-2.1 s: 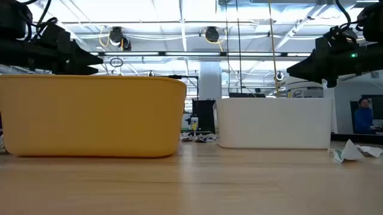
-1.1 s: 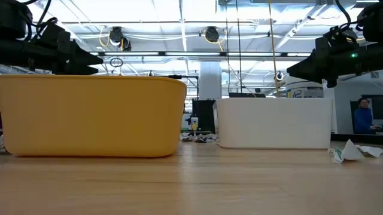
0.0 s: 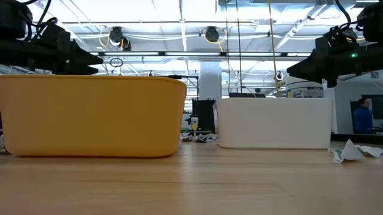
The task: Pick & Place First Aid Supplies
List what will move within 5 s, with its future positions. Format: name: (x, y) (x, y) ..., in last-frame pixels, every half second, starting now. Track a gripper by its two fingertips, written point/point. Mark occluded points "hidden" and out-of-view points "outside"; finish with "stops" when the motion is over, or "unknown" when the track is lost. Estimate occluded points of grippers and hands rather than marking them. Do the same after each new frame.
robot's right gripper: (289, 73)/(291, 75) (289, 73)/(291, 75) (289, 73)/(292, 76) (289, 52)/(292, 56) (276, 34)/(282, 42) (299, 44)/(310, 48) (333, 36)/(341, 41) outside outside outside outside

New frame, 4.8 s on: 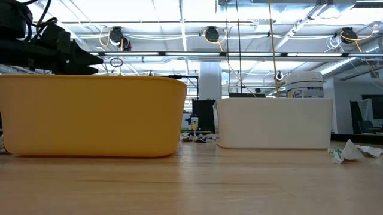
small white bandage packet: hidden hidden hidden hidden hidden (340, 63) (296, 79) hidden hidden hidden hidden
robot's right gripper: outside outside outside outside outside (368, 64)/(368, 64) (293, 84)/(293, 84) (269, 113)/(269, 113) (272, 121)/(270, 121) (290, 105)/(280, 108) (281, 70)/(265, 77)

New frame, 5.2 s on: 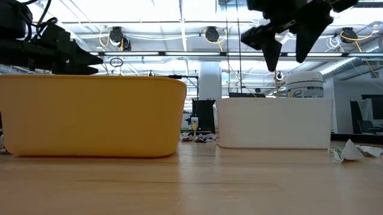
white and green gauze packet: (346, 152) (346, 152) (346, 152) (346, 152) (335, 135) (316, 106) (295, 81) (275, 85) hidden hidden hidden
robot's right gripper: (295, 65)/(270, 72) (328, 63)/(290, 68) (348, 115)/(303, 116) (356, 148)/(312, 143) (339, 151)/(336, 150) (324, 112)/(323, 112) (309, 89)/(309, 89) (280, 92)/(280, 92) (272, 108)/(272, 108) (266, 122)/(265, 122) (263, 117)/(267, 118)

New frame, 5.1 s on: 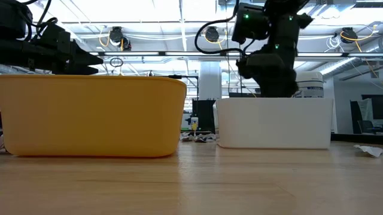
crumpled white bandage packet: hidden hidden hidden hidden hidden hidden hidden hidden hidden (338, 79) (287, 85)
robot's right gripper: (266, 114)/(271, 115) (272, 93)/(284, 94) (298, 87)/(312, 88) (355, 82)/(368, 83) outside outside outside outside outside (355, 78)/(355, 78) (284, 83)/(284, 83)

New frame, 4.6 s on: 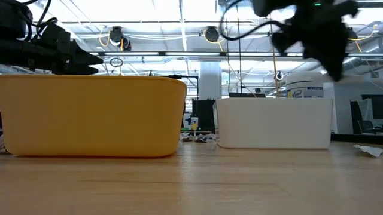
crumpled white bandage packet: (338, 79) (274, 86) hidden hidden hidden hidden hidden hidden hidden hidden hidden
robot's right gripper: (335, 79)/(335, 79) (278, 89)/(278, 89) (268, 120)/(268, 120) (269, 123)/(266, 121) (264, 101)/(260, 101) (280, 83)/(271, 85) outside/(350, 69) outside outside outside outside

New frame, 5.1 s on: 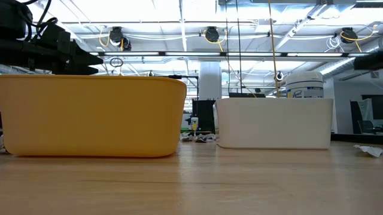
long white bandage packet: hidden hidden (327, 71) (279, 91) hidden hidden hidden hidden hidden hidden hidden
robot's right gripper: outside outside (327, 73)/(326, 73) (277, 90)/(276, 91) (262, 119)/(262, 119) (261, 121)/(259, 121) (258, 109)/(256, 109) (253, 78)/(266, 81) (299, 51)/(325, 56) outside outside

